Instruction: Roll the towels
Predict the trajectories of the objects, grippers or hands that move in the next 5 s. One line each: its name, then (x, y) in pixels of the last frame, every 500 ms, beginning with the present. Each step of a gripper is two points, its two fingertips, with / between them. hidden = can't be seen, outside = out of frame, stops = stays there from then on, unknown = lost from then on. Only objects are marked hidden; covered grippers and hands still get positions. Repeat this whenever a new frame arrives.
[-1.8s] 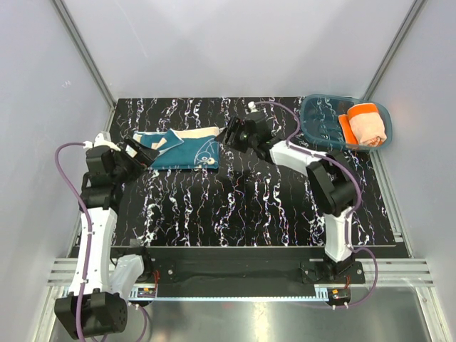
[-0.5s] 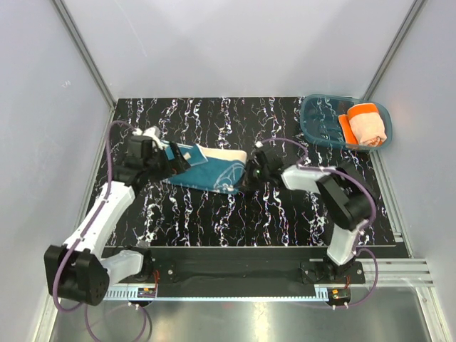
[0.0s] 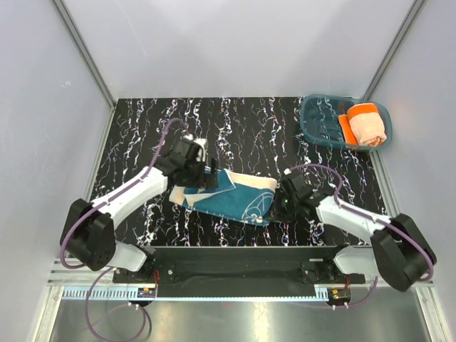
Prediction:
teal and cream towel: (225, 197) (231, 204) (231, 204) (231, 204) (230, 202) (230, 202) (230, 200) (230, 200) (225, 198) (219, 190) (217, 190)
robot's left gripper: (194, 184)/(217, 186) (211, 194)/(232, 202) (215, 196)/(216, 196) (191, 184)/(200, 186) (168, 177)/(192, 177) (213, 191)/(236, 199) (204, 205)/(227, 209) (178, 205)/(200, 201) (175, 202)/(196, 196) (166, 191)/(187, 185) (165, 185)/(187, 180)
robot's right gripper: (264, 218)/(264, 218) (272, 229)/(272, 229) (271, 229)/(271, 229) (271, 229)/(271, 229) (269, 228)/(282, 234) (277, 205)/(277, 205) (278, 197)/(278, 197) (281, 192)/(281, 192) (265, 217)/(265, 217) (261, 212)/(261, 212) (252, 211)/(252, 211)

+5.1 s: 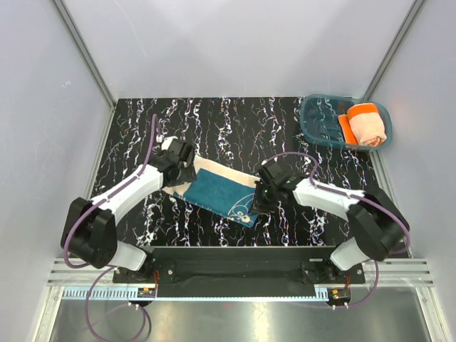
robot's left gripper: (167, 184)/(189, 179) (182, 174)/(208, 174) (210, 181)/(234, 188) (242, 209)/(262, 224) (248, 218)/(262, 229) (249, 219)/(260, 228) (247, 221)/(255, 225) (248, 221)/(249, 222) (248, 215)/(249, 215) (246, 214)/(247, 215) (242, 213)/(243, 213)
robot's right gripper: (250, 213)/(250, 213) (248, 218)/(248, 218) (267, 178)/(289, 188) (286, 187)/(309, 198) (286, 191)/(308, 202) (285, 192)/(307, 203) (285, 192)/(306, 203) (283, 191)/(303, 201) (257, 185)/(271, 193) (254, 192)/(267, 199) (258, 196)/(260, 196)

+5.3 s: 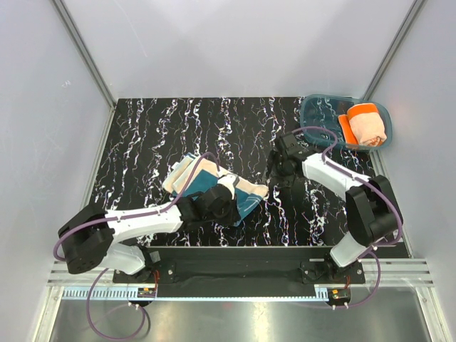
robot's left gripper: (238, 217)/(239, 217) (229, 216)/(230, 216) (227, 219)/(228, 219) (225, 218)/(226, 217) (220, 218)/(223, 217) (204, 210)/(217, 210) (229, 206)/(243, 215) (222, 208)/(236, 217) (220, 210)/(233, 218) (225, 211)/(229, 213) (239, 218)/(243, 220)
robot's right gripper: (264, 180)/(278, 186) (265, 173)/(272, 176) (248, 192)/(251, 193) (240, 193)/(242, 194) (235, 188)/(237, 189) (235, 187)/(237, 187) (235, 187)/(236, 187) (235, 186)/(236, 187) (234, 186)/(235, 187) (235, 179)/(242, 182) (269, 156)/(284, 162)

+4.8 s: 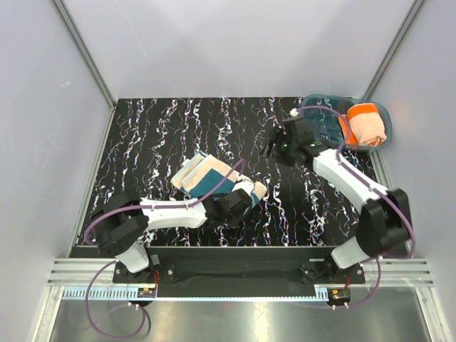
teal and cream towel: (218, 187) (224, 193) (223, 194) (222, 195) (222, 196) (222, 197) (221, 198) (220, 198) (221, 200) (224, 201) (226, 202)
robot's left gripper: (235, 216)/(239, 218) (240, 218)/(243, 218) (239, 218)/(242, 217) (240, 219)/(242, 217) (234, 216)/(243, 211) (227, 201)/(243, 206) (233, 213)/(249, 225) (236, 219)/(251, 230) (243, 226)/(245, 227) (244, 225)/(246, 226) (242, 222)/(244, 222)
robot's right gripper: (261, 155)/(275, 160) (270, 189)/(283, 195) (250, 201)/(262, 206) (244, 203)/(255, 208) (245, 205)/(249, 207) (246, 206)/(250, 207) (247, 207)/(251, 208) (248, 209)/(252, 210) (249, 210)/(255, 211) (256, 189)/(272, 194) (253, 194)/(265, 198)

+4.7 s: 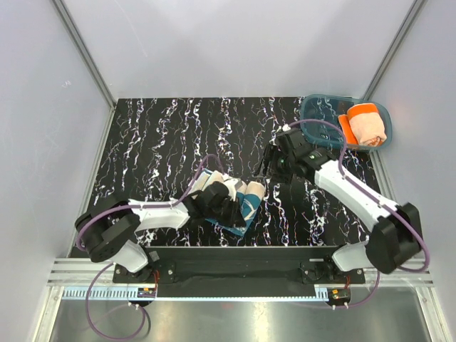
teal and cream towel: (226, 201) (226, 203) (225, 204) (224, 204) (221, 204) (218, 203) (216, 204) stops
robot's left gripper: (243, 224)/(245, 224) (242, 223)/(244, 223) (239, 223)/(240, 222) (237, 223)/(238, 222) (234, 223)/(235, 222) (217, 218)/(229, 216) (207, 209)/(223, 212) (219, 215)/(235, 225) (222, 222)/(237, 233) (230, 212)/(246, 224) (226, 221)/(241, 232)
robot's right gripper: (256, 175)/(271, 180) (251, 203)/(262, 208) (246, 203)/(256, 208) (242, 204)/(253, 209) (240, 208)/(242, 209) stops

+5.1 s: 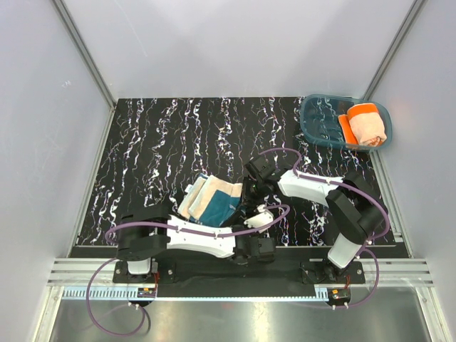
robot's left gripper: (226, 222)/(240, 234) (228, 226)/(233, 230) (231, 224)/(236, 227) (233, 222)/(238, 224) (231, 218)/(234, 218) (229, 218)/(232, 217) (226, 220)/(233, 218) (210, 209)/(227, 211) (214, 210)/(233, 220) (218, 215)/(237, 225) (217, 220)/(232, 228)
robot's right gripper: (238, 210)/(242, 211) (238, 210)/(242, 211) (244, 195)/(264, 198) (262, 181)/(281, 186) (241, 199)/(254, 203) (231, 199)/(242, 204) (233, 204)/(234, 204) (235, 204)/(236, 204) (231, 208)/(232, 208) (231, 208)/(232, 208) (226, 209)/(241, 210)

